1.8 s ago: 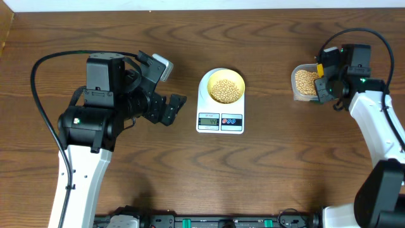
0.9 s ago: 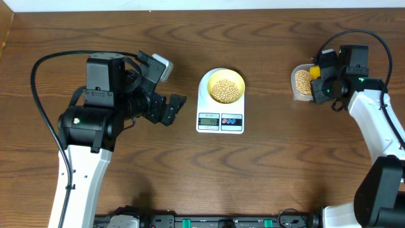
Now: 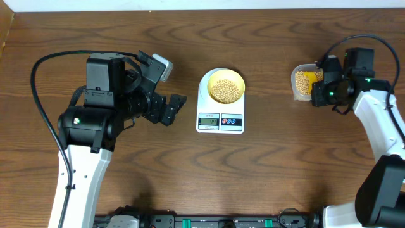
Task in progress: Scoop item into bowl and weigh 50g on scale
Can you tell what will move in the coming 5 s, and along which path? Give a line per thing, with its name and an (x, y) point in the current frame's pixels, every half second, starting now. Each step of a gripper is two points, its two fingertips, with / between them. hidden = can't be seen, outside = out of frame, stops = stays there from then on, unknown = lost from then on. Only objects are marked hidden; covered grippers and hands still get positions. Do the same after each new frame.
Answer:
yellow measuring scoop: (315, 81) (322, 80) (323, 74) (316, 72) (304, 67) (275, 56) (248, 59) (237, 64) (237, 65) (237, 67) (237, 69)
robot's right gripper: (314, 92)/(314, 92) (322, 86)/(322, 86) (325, 81)/(325, 81) (319, 82)/(319, 82) (315, 75)/(315, 75) (280, 64)/(280, 64) (256, 69)/(256, 69) (247, 73)/(247, 73) stops

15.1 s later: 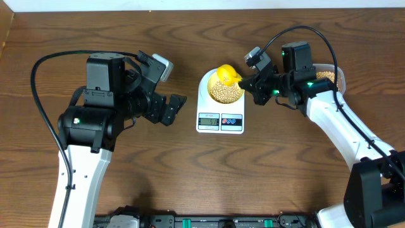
yellow measuring scoop: (232, 77) (233, 77) (236, 78) (238, 78) (237, 80) (234, 83) (232, 83) (234, 82) (235, 83) (232, 85) (230, 86)
robot's right gripper: (240, 84)/(240, 84) (240, 83)/(240, 83) (245, 85)/(245, 85) (244, 86)/(244, 86) (243, 87)/(243, 87) (242, 89)/(242, 89) (237, 91)/(237, 91) (240, 87)/(240, 87) (240, 94)/(240, 94) (231, 99)/(231, 99) (233, 95)/(233, 95)

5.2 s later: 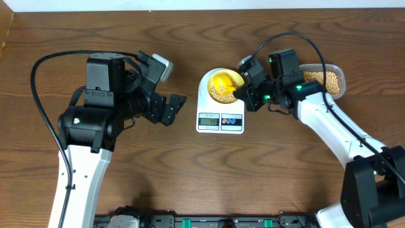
yellow measuring scoop: (228, 87) (228, 84) (228, 84) (226, 84) (230, 72) (262, 62) (312, 70) (337, 83) (335, 81) (334, 81) (332, 92)
robot's right gripper: (235, 94)/(235, 94) (236, 91)/(236, 91) (236, 91)/(236, 91) (234, 92)/(234, 92) (239, 82)/(239, 82) (272, 73)/(272, 73) (316, 82)/(316, 82) (337, 92)/(337, 92) (336, 92)/(336, 92) (334, 91)/(334, 91) (329, 91)/(329, 91)

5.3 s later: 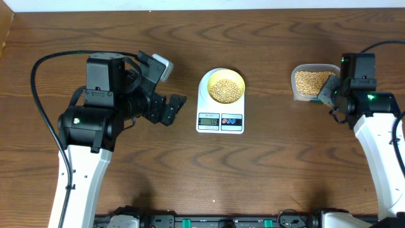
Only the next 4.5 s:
yellow measuring scoop: (332, 98) (320, 108) (309, 118) (304, 125) stops
robot's right gripper: (334, 91)/(336, 92) (331, 92)/(331, 92) (331, 92)/(331, 92) (330, 95)/(330, 95) (330, 98)/(330, 98) (324, 95)/(329, 99) (313, 97)/(324, 105) (301, 107)/(311, 114) (294, 102)/(304, 107) (286, 103)/(293, 107)

